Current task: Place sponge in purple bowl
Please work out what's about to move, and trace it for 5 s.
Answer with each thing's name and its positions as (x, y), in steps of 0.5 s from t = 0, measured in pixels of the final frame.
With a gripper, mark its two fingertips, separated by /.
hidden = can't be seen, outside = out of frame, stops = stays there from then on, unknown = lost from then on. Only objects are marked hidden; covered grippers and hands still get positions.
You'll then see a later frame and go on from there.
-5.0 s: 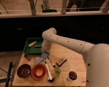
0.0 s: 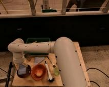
blue sponge: (22, 70) (23, 70) (23, 70) (23, 70) (24, 70) (24, 71) stops
robot's right gripper: (20, 70)/(19, 71) (20, 71)/(19, 71) (21, 71)/(19, 71) (23, 70)/(17, 72) (27, 68)/(13, 72) (27, 68)/(12, 72) stops

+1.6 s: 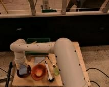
robot's right gripper: (24, 70)/(16, 72) (27, 68)/(12, 72) stops

